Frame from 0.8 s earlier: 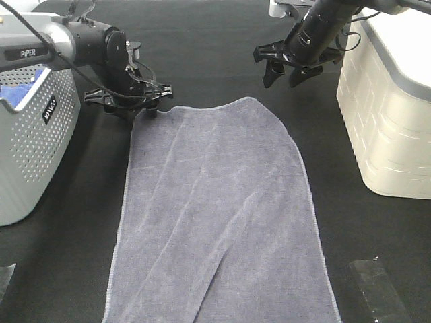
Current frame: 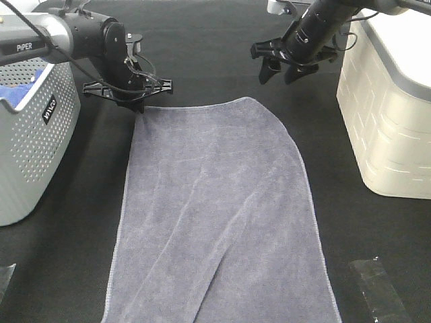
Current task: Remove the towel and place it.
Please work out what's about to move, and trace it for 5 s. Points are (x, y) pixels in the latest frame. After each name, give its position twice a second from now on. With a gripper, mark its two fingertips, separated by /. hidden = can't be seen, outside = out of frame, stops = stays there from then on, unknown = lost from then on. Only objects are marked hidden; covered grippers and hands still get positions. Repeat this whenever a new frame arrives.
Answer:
grey towel: (219, 223) (219, 223) (219, 223) (219, 223) (219, 223) (219, 220) (219, 207) (223, 197) (224, 202) (225, 208) (225, 212)
left gripper: (139, 112)/(143, 112) (140, 112)/(144, 112) (140, 112)/(144, 112) (140, 112)/(144, 112) (140, 112)/(144, 112) (142, 106)/(146, 106) (151, 76)/(155, 75) (164, 54)/(166, 49) (165, 66)/(167, 61) (165, 78)/(168, 73) (159, 81)/(167, 67)
right gripper: (262, 83)/(288, 83) (256, 89)/(280, 89) (256, 108)/(278, 107) (254, 109)/(271, 109) (261, 109)/(266, 109) (269, 97)/(273, 97) (282, 66)/(286, 67) (287, 40)/(291, 41) (279, 53)/(284, 54) (272, 65)/(277, 67) (266, 63)/(276, 68)

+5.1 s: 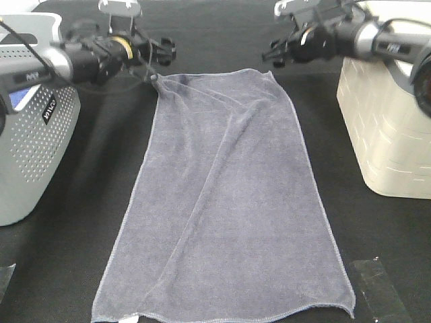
left gripper: (155, 79)/(167, 62) (164, 19)/(176, 7) outside outside outside outside outside outside outside outside outside

